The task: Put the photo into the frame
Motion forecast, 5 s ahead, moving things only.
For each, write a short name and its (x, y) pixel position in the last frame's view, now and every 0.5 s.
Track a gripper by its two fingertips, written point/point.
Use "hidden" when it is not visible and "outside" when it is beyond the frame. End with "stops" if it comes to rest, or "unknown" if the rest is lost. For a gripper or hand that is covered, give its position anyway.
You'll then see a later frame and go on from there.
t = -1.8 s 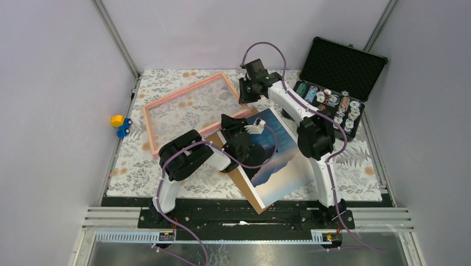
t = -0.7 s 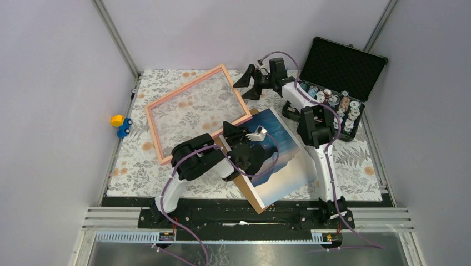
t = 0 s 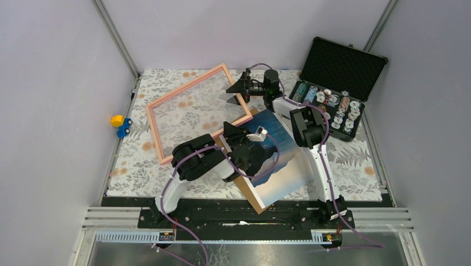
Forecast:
pink wooden picture frame: (196, 112) (197, 111) (200, 110) (202, 109) (205, 109) stops
robot's left gripper: (226, 122)/(228, 124) (227, 121)/(229, 123) (228, 121)/(230, 123) (229, 122)/(231, 124) (226, 126)/(236, 134) (228, 123)/(247, 135) (148, 123)/(164, 110) (156, 131)/(169, 117) (160, 129)/(173, 115) (162, 128)/(174, 114) (165, 125)/(176, 111)
robot's right gripper: (226, 92)/(227, 101) (229, 94)/(229, 99) (234, 91)/(233, 98) (237, 92)/(236, 97) stops

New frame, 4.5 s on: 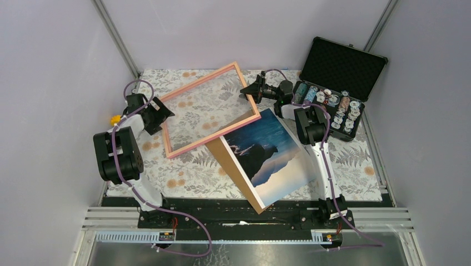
pink wooden picture frame: (205, 109) (206, 108) (206, 109) (206, 112) (202, 108) (202, 109) (202, 109) (199, 108) (192, 104) (189, 102) (186, 100)
robot's left gripper: (162, 127)/(174, 114) (165, 125)/(176, 111) (169, 126)/(179, 113) (149, 105)/(164, 94) (150, 107)/(165, 96) (151, 109)/(166, 98) (162, 109)/(177, 99) (164, 109)/(179, 99) (164, 109)/(179, 99) (168, 109)/(183, 100) (216, 121)/(232, 119)
robot's right gripper: (240, 92)/(239, 96) (240, 92)/(239, 95) (240, 91)/(239, 98) (237, 93)/(240, 102) (228, 85)/(239, 91) (250, 77)/(266, 81) (249, 107)/(261, 115) (248, 111)/(257, 117) (235, 111)/(243, 116) (234, 107)/(249, 109) (276, 140)/(294, 143)

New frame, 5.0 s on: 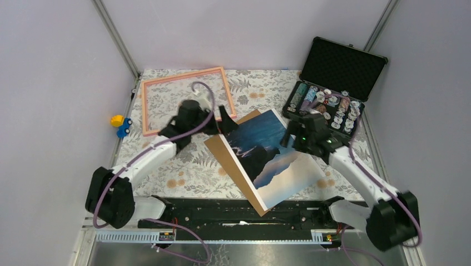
seascape photo with white back: (271, 158) (271, 158) (271, 158) (271, 155) (270, 151) (270, 151) (270, 151) (270, 151) (270, 151) (270, 149) (275, 133)
robot's left gripper: (223, 127)/(238, 126) (249, 157)/(265, 156) (247, 159)/(263, 155) (247, 158)/(263, 154) (247, 157)/(262, 154) (245, 155)/(261, 153) (246, 151)/(262, 150) (244, 147)/(260, 147) (243, 151)/(259, 150) (243, 148)/(259, 148) (237, 143)/(253, 141)
robot's right gripper: (281, 142)/(300, 147) (315, 156)/(330, 173) (309, 169)/(320, 185) (305, 158)/(314, 173) (305, 148)/(314, 157) (301, 145)/(306, 149) (304, 152)/(311, 159) (306, 150)/(318, 161) (315, 147)/(323, 157) (309, 148)/(310, 150) (313, 125)/(313, 125)

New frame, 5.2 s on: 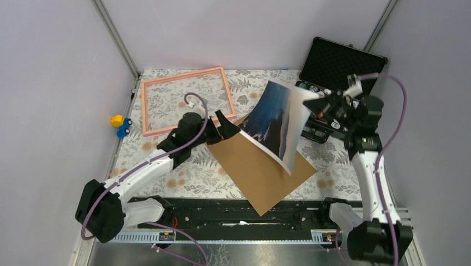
seascape photo with white back: (279, 121) (263, 69) (231, 104) (226, 114) (228, 116) (225, 116) (219, 112) (197, 110) (183, 107) (181, 104) (187, 105)
robot's left gripper: (226, 134)/(240, 129) (198, 128)/(210, 119) (178, 136)/(189, 123) (188, 140)/(193, 125) (215, 150)/(217, 135) (213, 130)/(212, 125) (206, 124)/(206, 124) (180, 117)/(180, 117) (175, 115)/(175, 115) (182, 112)/(182, 112) (192, 107)/(192, 107)
robot's right gripper: (305, 101)/(305, 101) (247, 34)/(247, 34) (212, 112)/(212, 112) (230, 143)/(230, 143) (231, 141)/(231, 141) (230, 140)/(230, 140) (230, 142)/(234, 122) (245, 109)/(262, 97) (252, 102)/(270, 95) stops

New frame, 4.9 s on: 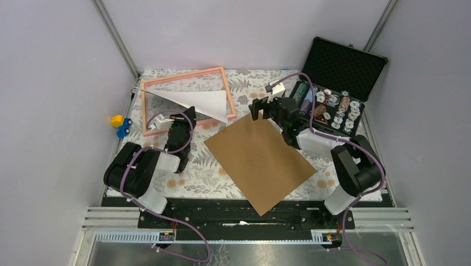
robot's left gripper: (192, 106)/(192, 106) (191, 113)/(192, 112) (196, 118)/(197, 116) (202, 126)/(204, 124) (204, 132)/(207, 128) (205, 135)/(207, 130) (206, 131)/(208, 127) (198, 130)/(202, 124) (180, 117)/(186, 109) (176, 114)/(183, 105) (176, 114)/(183, 106)
robot's right gripper: (250, 105)/(267, 98) (250, 104)/(267, 99) (237, 105)/(251, 109) (235, 116)/(247, 121) (234, 113)/(244, 121) (232, 116)/(236, 122) (227, 121)/(227, 121) (224, 111)/(224, 111) (224, 110)/(224, 110) (221, 108)/(221, 108) (218, 107)/(218, 107)

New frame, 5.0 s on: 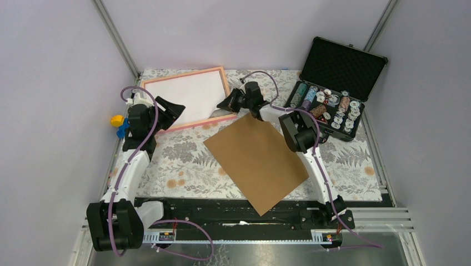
brown backing board: (260, 160) (260, 160) (260, 160) (260, 160) (260, 160) (260, 160) (261, 160) (266, 158) (270, 161) stops
robot's left gripper: (176, 114)/(184, 106) (176, 114)/(184, 106) (176, 113)/(184, 106) (214, 138)/(226, 133) (226, 163)/(241, 159) (222, 179)/(235, 168) (228, 175)/(239, 163) (236, 172)/(249, 162) (238, 172)/(253, 166) (251, 161)/(265, 156) (239, 162)/(254, 158)
robot's right gripper: (217, 107)/(217, 107) (217, 107)/(219, 108) (229, 106)/(241, 108) (262, 135)/(280, 136) (284, 150)/(303, 155) (285, 147)/(304, 153) (290, 143)/(306, 150) (294, 141)/(307, 152) (298, 148)/(311, 160) (297, 156)/(309, 169) (296, 157)/(310, 169)

